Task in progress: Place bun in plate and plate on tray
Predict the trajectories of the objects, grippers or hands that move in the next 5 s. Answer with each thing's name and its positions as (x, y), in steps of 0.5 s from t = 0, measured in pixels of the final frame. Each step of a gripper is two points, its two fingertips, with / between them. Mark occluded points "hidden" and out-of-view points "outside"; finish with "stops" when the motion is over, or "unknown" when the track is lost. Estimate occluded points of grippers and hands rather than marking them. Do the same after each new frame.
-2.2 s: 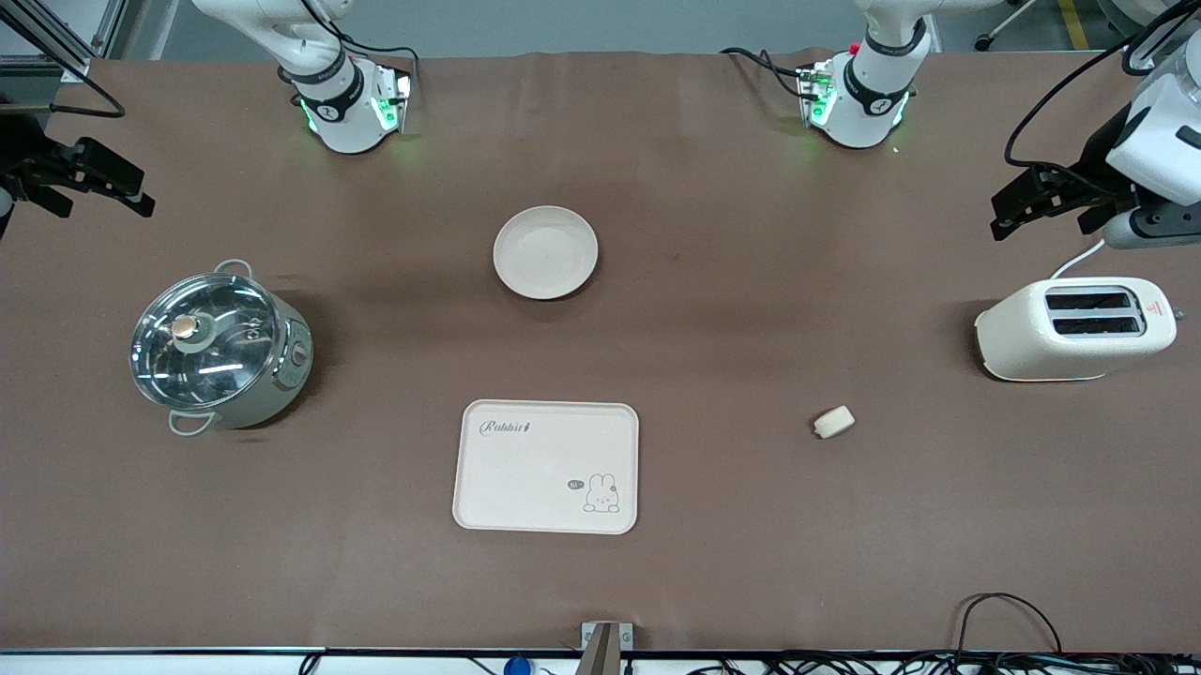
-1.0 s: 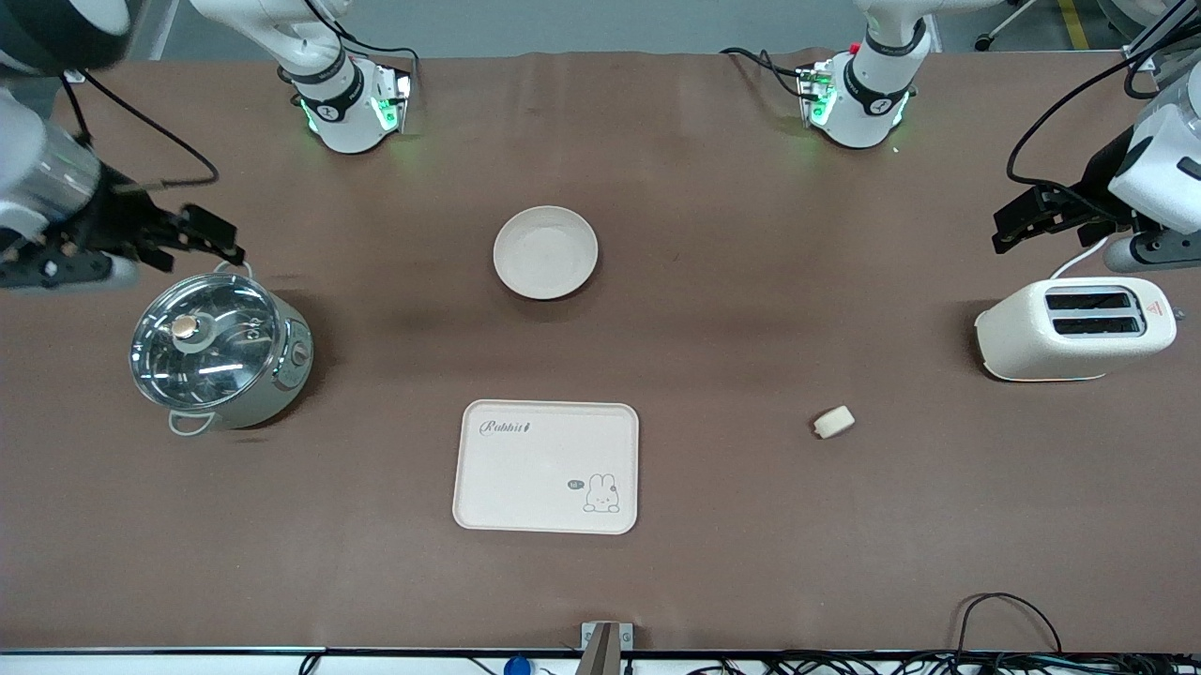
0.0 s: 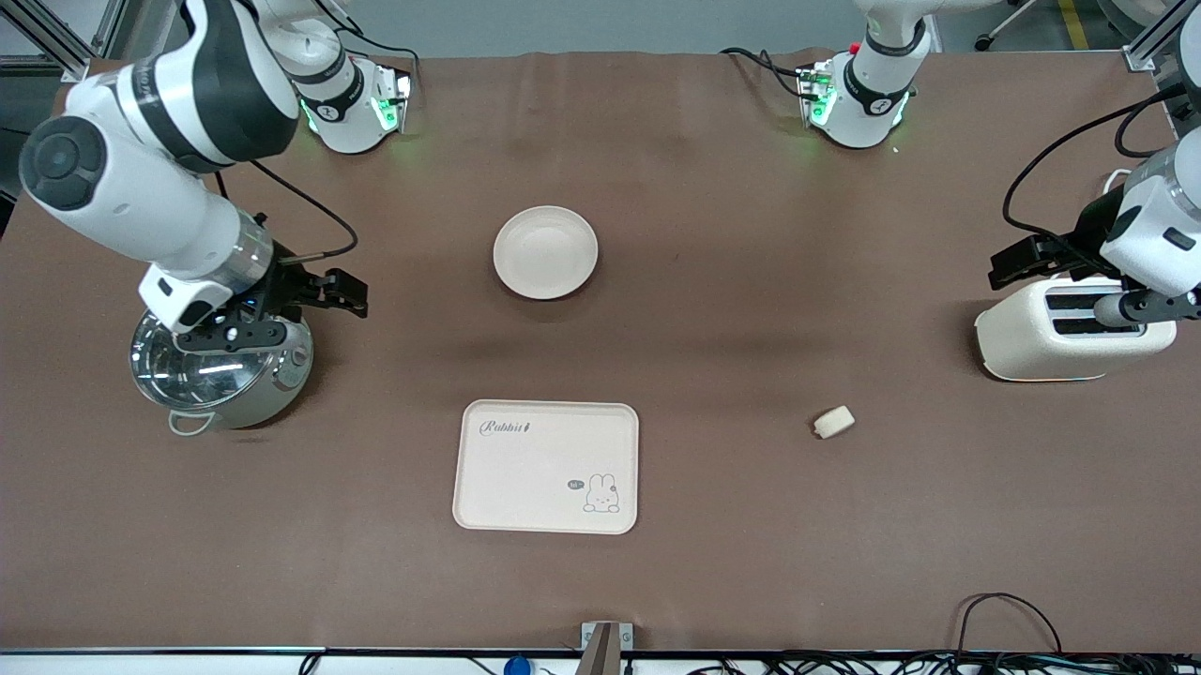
small white bun: (833, 422) (833, 422) (833, 422) (833, 422) (833, 422) (833, 422) (833, 422) (828, 420) (764, 398) hidden hidden
robot's left gripper: (996, 283)/(1069, 274) (987, 292)/(1059, 284) (986, 294)/(1057, 286) (982, 296)/(1054, 288) (932, 364)/(992, 353) (851, 418)/(894, 394) (827, 432)/(857, 411) (835, 423)/(839, 420) (748, 391)/(751, 389) (622, 307)/(624, 305) (546, 249)/(549, 247)
robot's right gripper: (301, 316)/(362, 312) (254, 314)/(315, 315) (99, 243)/(165, 252) (68, 240)/(141, 246) (72, 239)/(144, 245) (77, 238)/(149, 244) (80, 238)/(151, 243) (81, 237)/(153, 243) (93, 236)/(165, 240) (137, 243)/(203, 244) (298, 271)/(350, 268)

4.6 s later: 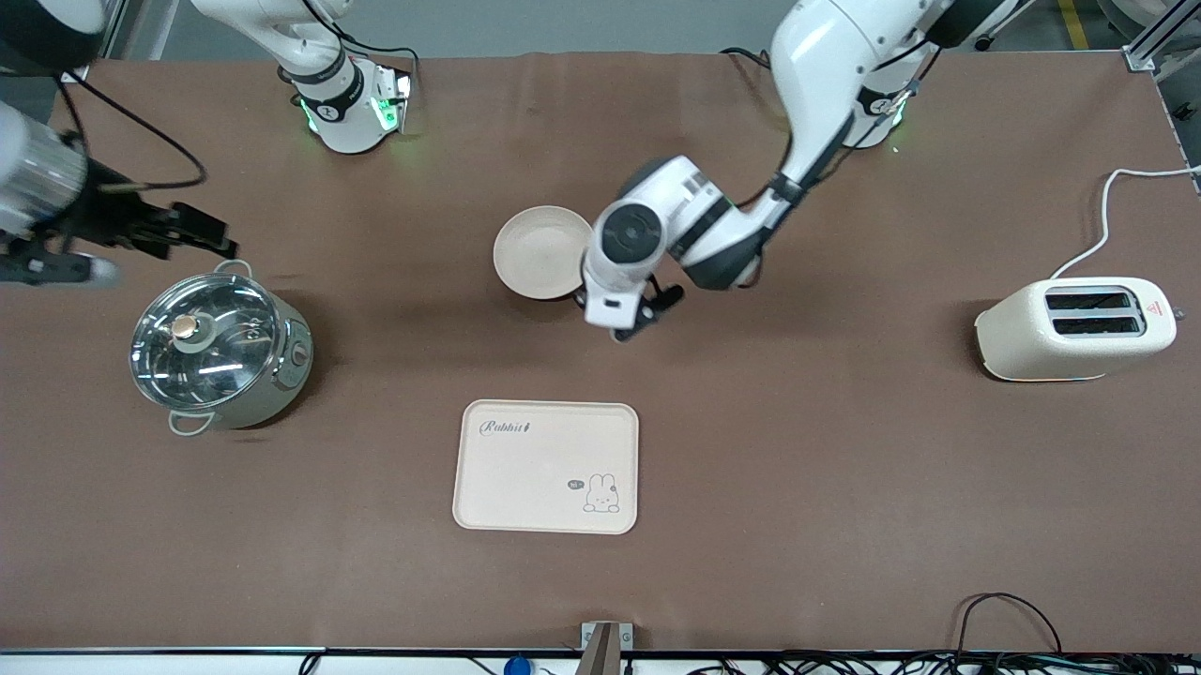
small white bun: hidden hidden hidden (565, 255) (569, 258) (572, 261) (577, 265) (613, 307) (618, 385) (581, 452) (563, 470)
round white plate: (546, 251) (546, 251) (546, 251) (546, 251) (550, 254) (554, 258) (558, 261) (591, 301) (596, 380) (559, 447) (541, 465)
robot's left gripper: (600, 287)/(603, 285) (541, 246)/(545, 243) (538, 284)/(567, 262) (575, 322)/(617, 289) (758, 390)/(809, 356) (952, 368)/(1020, 346) (1032, 287)/(1115, 273) (1062, 220)/(1145, 213) (1058, 213)/(1140, 206) (1056, 214)/(1138, 207) (1051, 220)/(1132, 214)
robot's right gripper: (176, 254)/(238, 253) (324, 271)/(373, 268) (406, 268)/(450, 266) (457, 267)/(500, 262) (484, 250)/(524, 244) (494, 254)/(510, 252) (509, 260)/(512, 260) (550, 284)/(553, 283) (545, 386)/(548, 386) (504, 441)/(507, 441) (491, 455)/(493, 455)

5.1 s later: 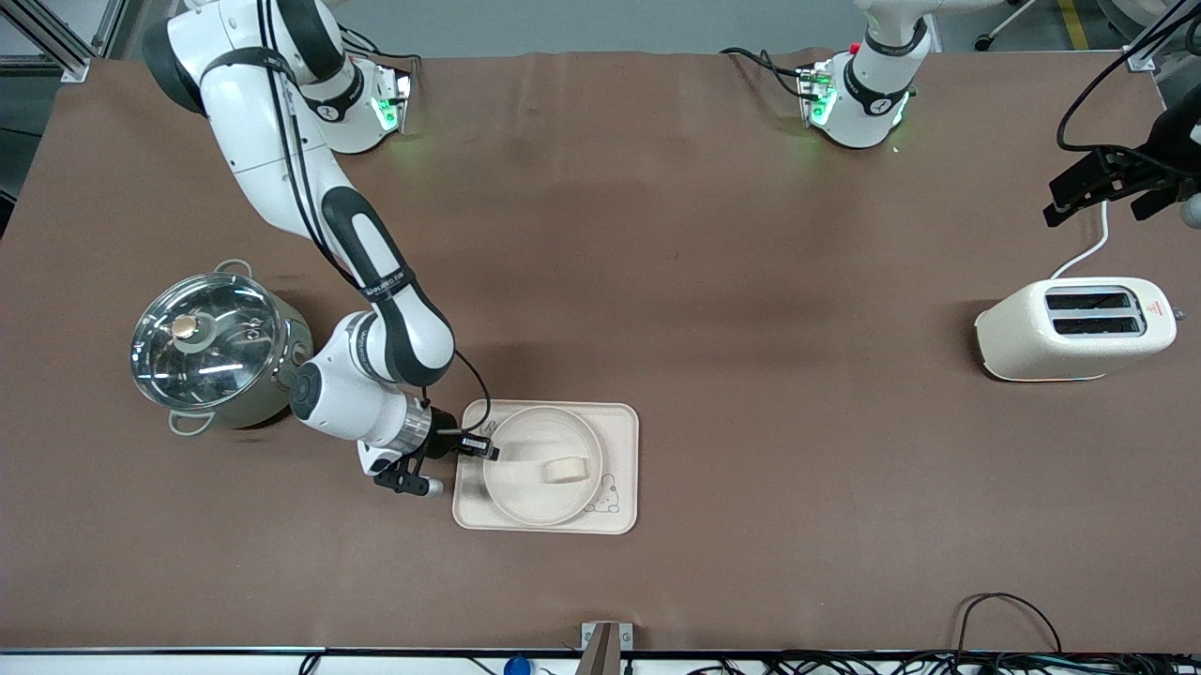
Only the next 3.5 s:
robot's right gripper: (493, 454)/(495, 455) (488, 451)/(506, 454) (476, 445)/(514, 450) (443, 426)/(479, 430) (322, 385)/(368, 383) (154, 322)/(216, 320) (49, 244)/(118, 248) unknown

